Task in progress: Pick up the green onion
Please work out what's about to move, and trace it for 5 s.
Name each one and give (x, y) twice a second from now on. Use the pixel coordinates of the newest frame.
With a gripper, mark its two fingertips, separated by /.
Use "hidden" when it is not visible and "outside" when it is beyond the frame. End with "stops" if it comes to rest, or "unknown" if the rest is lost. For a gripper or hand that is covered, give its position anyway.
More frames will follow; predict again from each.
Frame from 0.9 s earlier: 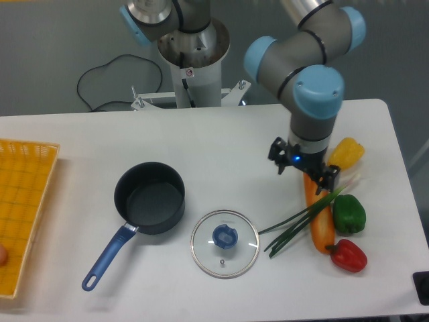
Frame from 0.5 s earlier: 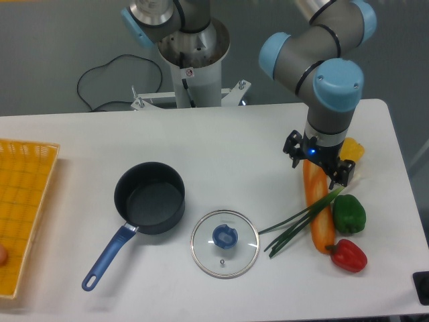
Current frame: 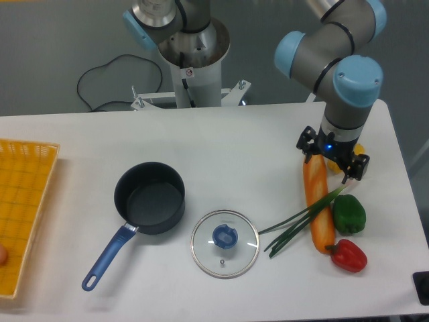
green onion: (310, 215) (310, 215) (310, 215) (310, 215) (310, 215) (310, 215) (310, 215) (310, 215) (310, 215) (311, 217) (318, 220)
green bell pepper: (349, 214) (349, 214) (349, 214) (349, 214) (349, 214) (349, 214) (349, 214) (349, 214) (349, 214) (352, 217) (357, 223)
gripper: (342, 180)/(308, 162) (362, 172)/(326, 155) (361, 173)/(326, 158) (363, 176)/(330, 160) (369, 183)/(338, 164) (368, 187)/(339, 168) (367, 188)/(338, 169) (368, 189)/(339, 170) (364, 191)/(340, 175) (355, 187)/(347, 181) (353, 185)/(350, 183)

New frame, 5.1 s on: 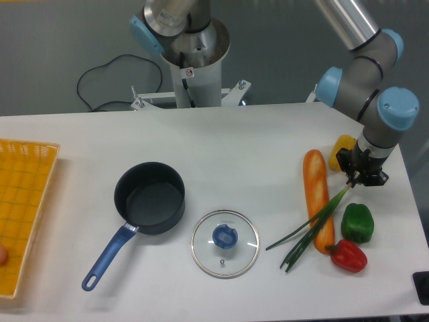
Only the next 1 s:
green onion: (318, 221) (314, 217) (303, 205)
gripper: (353, 185)/(349, 182) (351, 181)/(347, 179) (340, 168)/(336, 166)

